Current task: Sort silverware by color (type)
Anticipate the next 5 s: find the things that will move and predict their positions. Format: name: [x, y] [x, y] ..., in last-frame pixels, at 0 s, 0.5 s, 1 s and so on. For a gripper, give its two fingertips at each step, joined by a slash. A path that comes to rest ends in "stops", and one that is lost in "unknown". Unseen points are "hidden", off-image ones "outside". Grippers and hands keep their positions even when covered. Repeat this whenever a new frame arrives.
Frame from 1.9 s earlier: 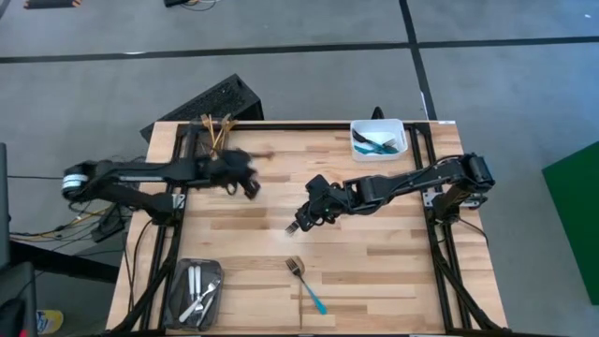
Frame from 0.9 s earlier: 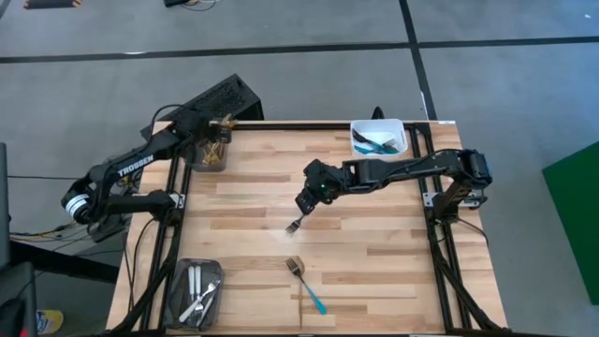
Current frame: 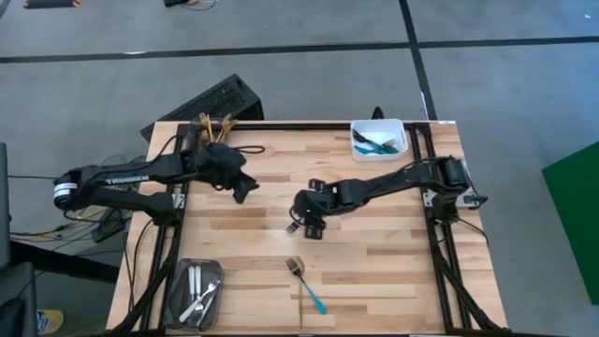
teal-handled fork: [309, 213] [309, 213] [309, 213] [319, 201] [345, 176] [371, 151] [381, 142] stops
teal-handled fork: [306, 286] [306, 286] [306, 286] [306, 286] [306, 286] [306, 286] [306, 286] [306, 286] [306, 285] [307, 285] [305, 272]
robot's left gripper: [256, 181]/[259, 185] [241, 171]/[244, 174] [238, 166]/[242, 170] [240, 168]/[244, 171] [239, 166]/[244, 169] [240, 168]/[245, 171] [242, 171]/[247, 174] [252, 193]/[255, 198] [252, 220]/[253, 227] [252, 236]/[254, 243] [248, 238]/[249, 244]
robot's right gripper: [305, 217]/[306, 208] [311, 220]/[309, 211] [308, 218]/[306, 210] [320, 211]/[319, 210] [346, 159]/[346, 158] [377, 126]/[378, 122] [360, 143]/[366, 137] [338, 191]/[342, 185] [316, 269]/[321, 263] [303, 289]/[309, 282] [312, 284]/[315, 281]

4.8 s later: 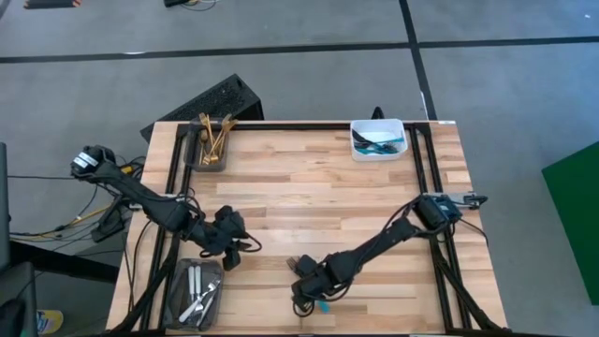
teal-handled fork: [308, 285] [301, 252] [291, 225] [285, 213] [320, 180] [354, 146] [375, 126] hidden hidden [379, 141] [379, 141]
gold fork: [300, 291] [303, 284] [305, 279] stops
robot's left gripper: [250, 238]/[251, 245] [251, 239]/[252, 245] [261, 222]/[263, 230] [268, 198]/[270, 209] [269, 192]/[272, 198] [268, 186]/[271, 192] [261, 169]/[266, 174] [264, 171]/[269, 176] [270, 188]/[273, 193] [265, 203]/[268, 209] [262, 212]/[264, 218]
robot's right gripper: [306, 290]/[312, 283] [313, 273]/[313, 272] [293, 226]/[293, 225] [277, 220]/[277, 220] [325, 182]/[326, 181] [364, 129]/[365, 128] [380, 134]/[381, 130] [370, 139]/[376, 130] [334, 174]/[340, 167] [319, 224]/[326, 218] [302, 255]/[311, 251]

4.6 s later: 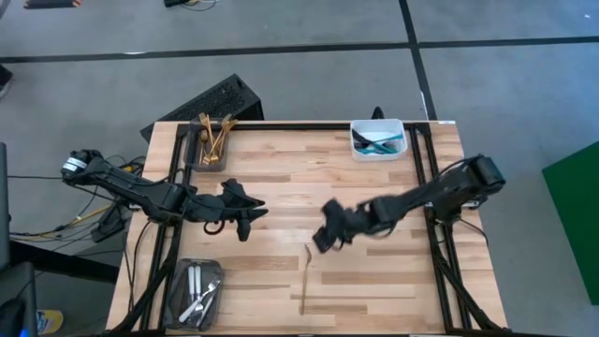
gold fork: [305, 279] [305, 279] [312, 279] [274, 242] [254, 227] [241, 219] [226, 209] [217, 168] [214, 142] [216, 137] [217, 137]
robot's left gripper: [265, 203]/[268, 210] [260, 213]/[263, 220] [256, 228]/[258, 235] [256, 232]/[257, 239] [258, 215]/[259, 222] [247, 237]/[247, 237] [235, 224]/[235, 224] [212, 152]/[212, 152] [219, 125]/[219, 125] [212, 120]/[212, 120] [214, 122]/[221, 123]
robot's right gripper: [314, 236]/[322, 230] [304, 254]/[314, 250] [298, 261]/[299, 260] [264, 213]/[265, 213] [246, 208]/[247, 208] [242, 207]/[247, 200] [248, 203]/[254, 195] [281, 161]/[288, 152] [292, 136]/[298, 128] [297, 115]/[302, 107] [297, 130]/[301, 123]

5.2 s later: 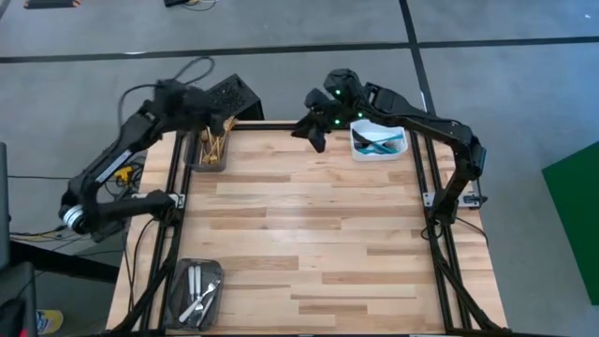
robot's left gripper: [225, 113]/[230, 115] [216, 146]/[217, 149] [227, 184]/[226, 185] [229, 182]/[229, 184] [231, 186]/[231, 187] [234, 185]/[234, 187] [217, 183]/[217, 184] [230, 193]/[230, 194] [233, 198]/[233, 199] stops
robot's right gripper: [292, 135]/[294, 128] [273, 182]/[272, 179] [272, 208]/[272, 208] [333, 177]/[333, 176] [356, 186]/[356, 186] [373, 193]/[373, 193] [387, 191]/[387, 190] [381, 200]/[381, 200] [381, 203]/[381, 203] stops

